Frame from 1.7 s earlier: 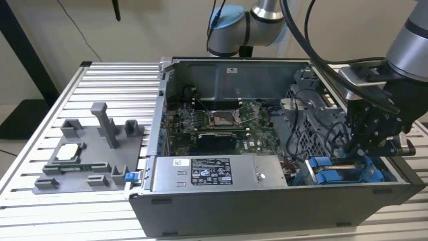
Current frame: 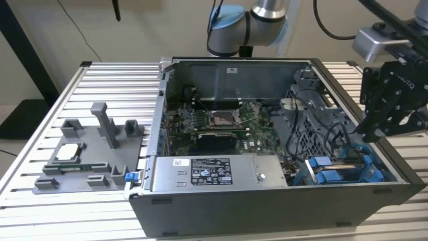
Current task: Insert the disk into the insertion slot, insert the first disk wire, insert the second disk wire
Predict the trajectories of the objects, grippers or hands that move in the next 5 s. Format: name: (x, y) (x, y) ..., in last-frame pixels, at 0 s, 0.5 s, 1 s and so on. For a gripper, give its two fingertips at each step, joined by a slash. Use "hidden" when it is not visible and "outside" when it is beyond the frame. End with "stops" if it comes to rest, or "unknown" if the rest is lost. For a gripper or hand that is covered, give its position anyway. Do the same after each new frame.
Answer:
black disk cable: (341, 135) (344, 134) (346, 134) stops
gripper: (356, 113)/(386, 153) (361, 105)/(393, 144) (364, 102)/(396, 141) (370, 100)/(403, 138) (375, 101)/(407, 138) (376, 103)/(408, 140) (376, 106)/(407, 143) (375, 106)/(406, 144) (373, 102)/(400, 140) (371, 104)/(397, 142) (370, 105)/(395, 143)

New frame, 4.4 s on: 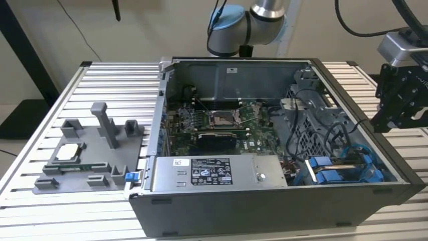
black disk cable: (349, 131) (349, 131) (348, 131) (348, 131) (348, 131) (348, 131) (348, 131) (348, 131) (344, 132) (339, 133) (334, 135)
gripper: (371, 104)/(397, 141) (370, 105)/(396, 143) (369, 106)/(395, 144) (376, 129)/(376, 129) (376, 129)/(376, 129) (376, 129)/(376, 129) (376, 129)/(376, 129) (378, 126)/(378, 126) (373, 123)/(373, 123) (365, 122)/(365, 122) (354, 122)/(354, 122)

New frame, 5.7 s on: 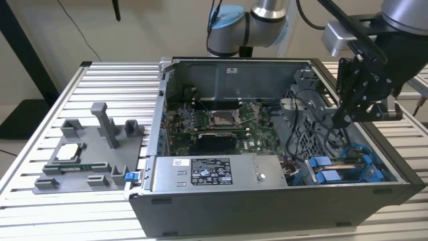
gripper: (340, 123)/(340, 123) (334, 124)/(334, 124) (333, 125)/(333, 125) (336, 127)/(336, 127) (343, 127)/(343, 127) (346, 127)/(346, 127) (347, 128)/(347, 128) (346, 131)/(346, 131) (346, 135)/(346, 135) (345, 138)/(345, 138) (340, 141)/(340, 141)

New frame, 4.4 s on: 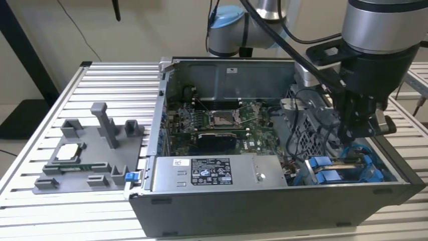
gripper: (346, 137)/(346, 137) (341, 140)/(341, 140) (338, 141)/(338, 141) (337, 142)/(337, 142) (337, 144)/(337, 144) (336, 146)/(336, 146) stops

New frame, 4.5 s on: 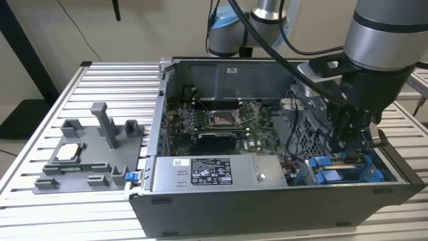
gripper: (337, 148)/(337, 148) (338, 148)/(338, 148) (345, 149)/(345, 149) (347, 151)/(347, 151) (346, 153)/(346, 153) (346, 153)/(346, 153) (346, 154)/(346, 154) (345, 155)/(345, 155) (342, 146)/(350, 160) (339, 125)/(366, 164) (342, 120)/(370, 160)

